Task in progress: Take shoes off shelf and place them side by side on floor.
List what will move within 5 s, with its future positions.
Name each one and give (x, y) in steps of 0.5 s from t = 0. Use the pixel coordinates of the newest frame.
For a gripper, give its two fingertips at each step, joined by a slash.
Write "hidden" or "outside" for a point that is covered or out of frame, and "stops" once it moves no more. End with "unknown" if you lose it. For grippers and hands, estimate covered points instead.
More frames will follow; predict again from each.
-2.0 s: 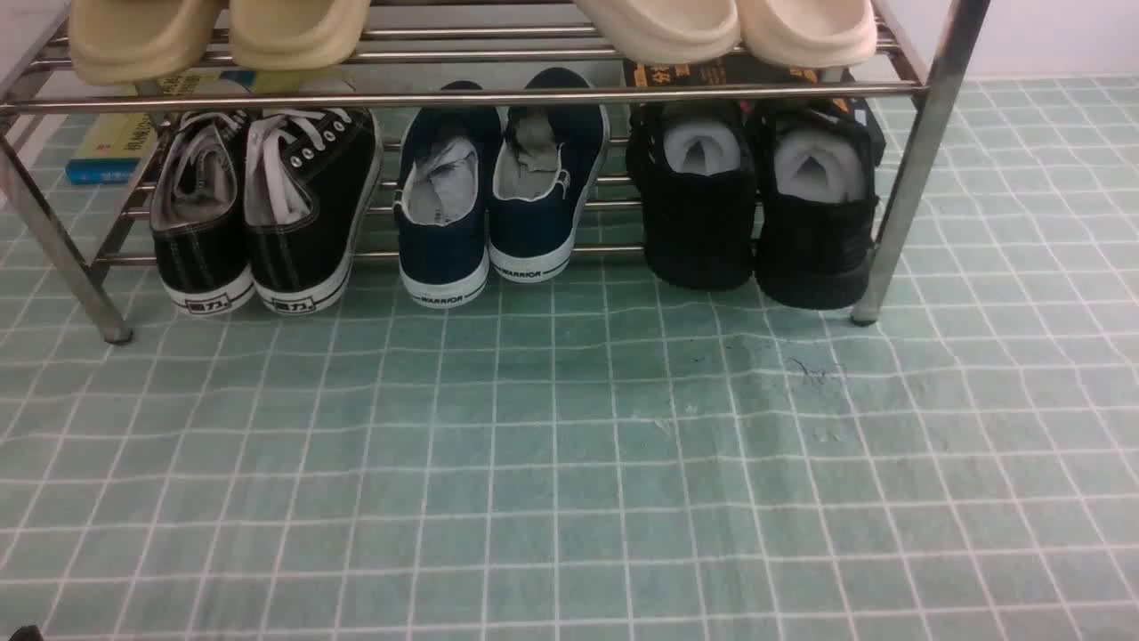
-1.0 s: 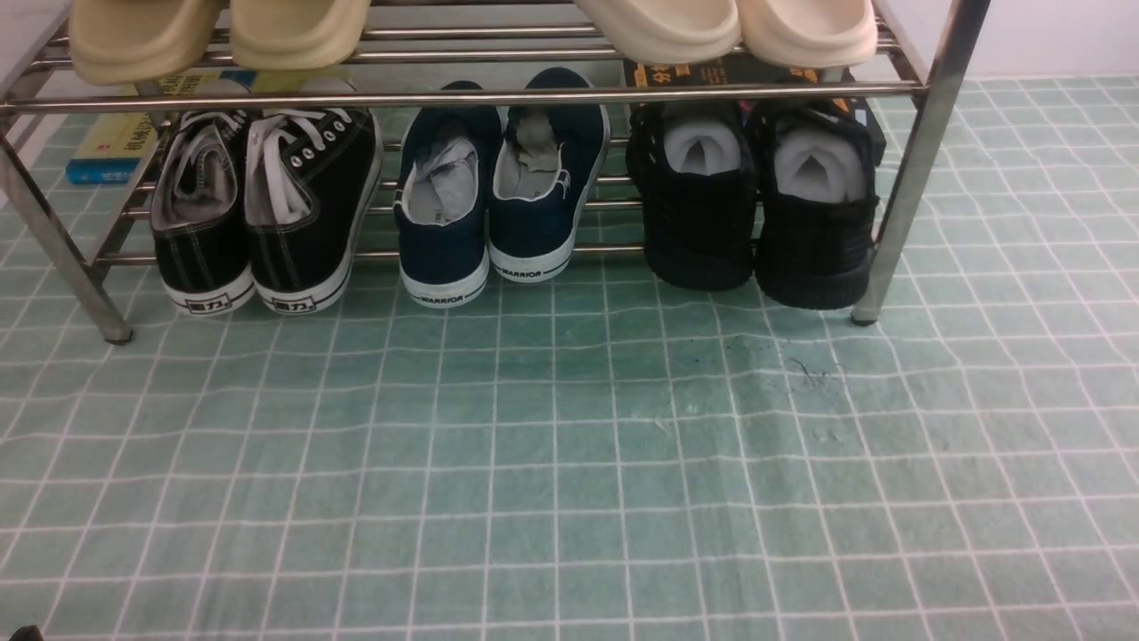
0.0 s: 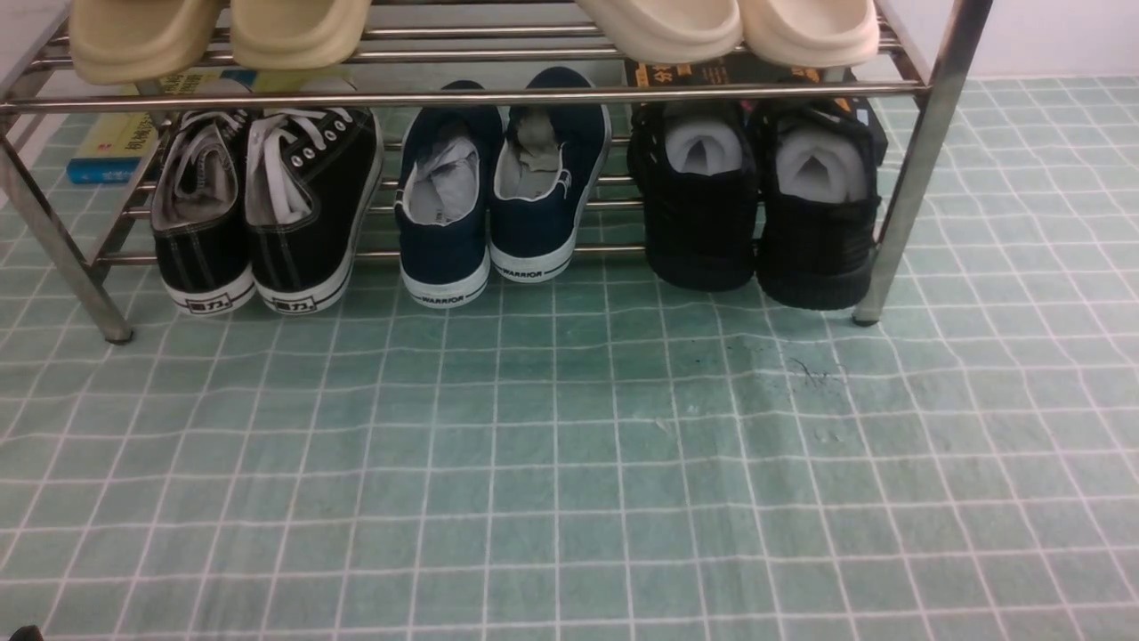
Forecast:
black lace-up sneaker: (694, 189) (694, 189) (694, 189) (694, 189) (694, 189) (696, 212) (751, 199) (776, 443) (737, 434) (715, 443) (708, 447)
robot's right gripper: outside outside (767, 361)/(806, 347) (628, 184)/(689, 153) (630, 211)/(681, 180) (665, 218)/(667, 217) (711, 141)/(714, 140) (757, 443)/(760, 440) (700, 431)/(703, 429) (672, 480)/(680, 474) (633, 487)/(673, 457)

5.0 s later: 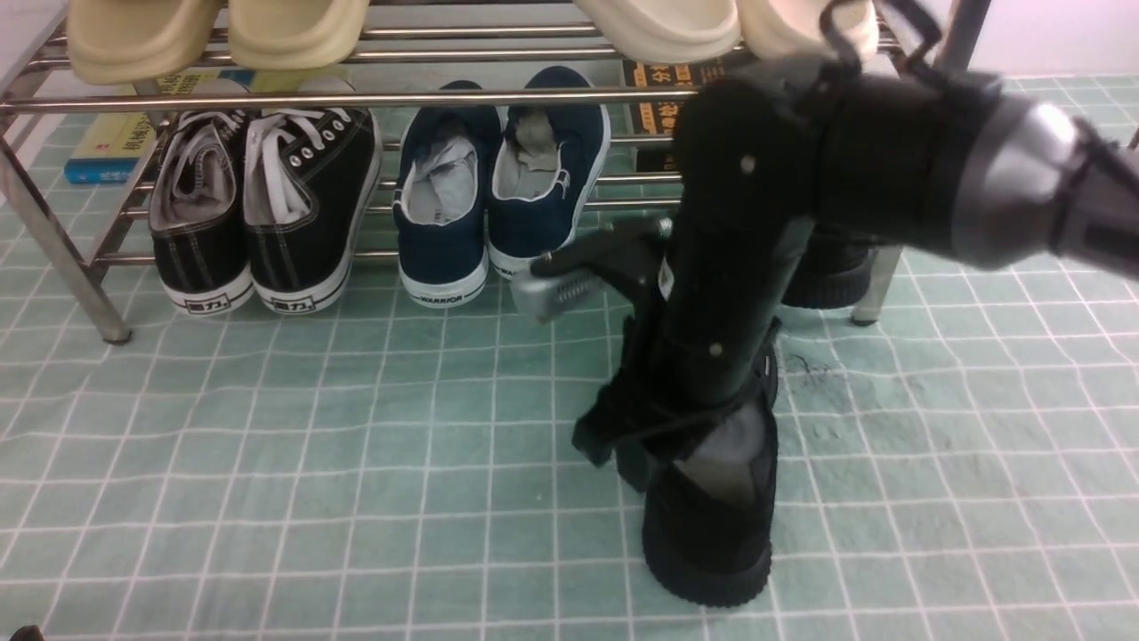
black lace-up sneaker: (815, 199) (815, 199) (815, 199) (815, 199) (860, 282) (905, 365) (937, 428) (915, 411) (861, 449) stops
robot's right gripper: (633, 487)/(673, 457) (731, 308)/(731, 308) (759, 211)/(797, 190) (757, 187)/(817, 168) (792, 203)/(795, 202) (929, 259)/(932, 257) (931, 379)/(934, 377) (920, 357)/(924, 355) (823, 452)/(837, 447) (869, 401)/(892, 386) (1066, 493)/(1066, 493)

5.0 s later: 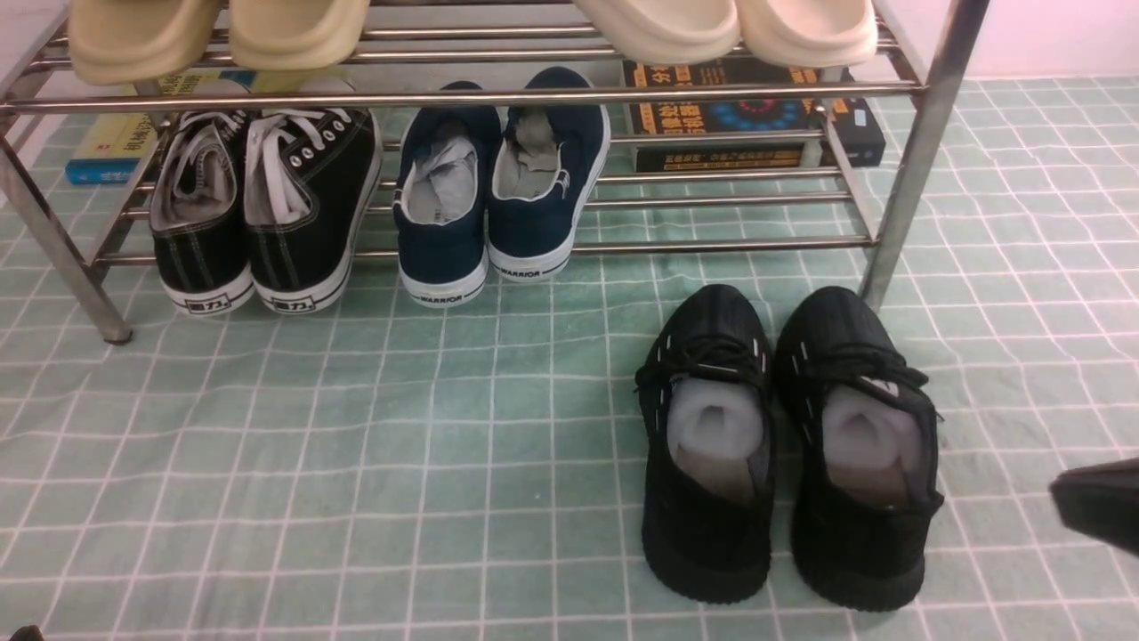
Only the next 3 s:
robot's right gripper: (1066, 493)/(1066, 493) (1012, 531)/(1012, 530) outside outside outside stops

